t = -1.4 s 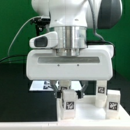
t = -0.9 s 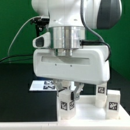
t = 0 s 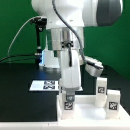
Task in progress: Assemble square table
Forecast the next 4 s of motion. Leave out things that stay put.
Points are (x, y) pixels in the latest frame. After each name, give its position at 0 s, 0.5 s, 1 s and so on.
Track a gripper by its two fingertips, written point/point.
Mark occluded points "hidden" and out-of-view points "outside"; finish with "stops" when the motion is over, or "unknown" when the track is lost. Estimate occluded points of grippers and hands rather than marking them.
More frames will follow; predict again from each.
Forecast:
gripper: (69, 97)/(71, 101) (65, 96)/(80, 101) (56, 98)/(82, 100) (60, 99)/(79, 100) (63, 99)/(71, 101) (66, 98)/(67, 101) (67, 98)/(65, 101) (67, 98)/(64, 101) (69, 84)/(61, 90)

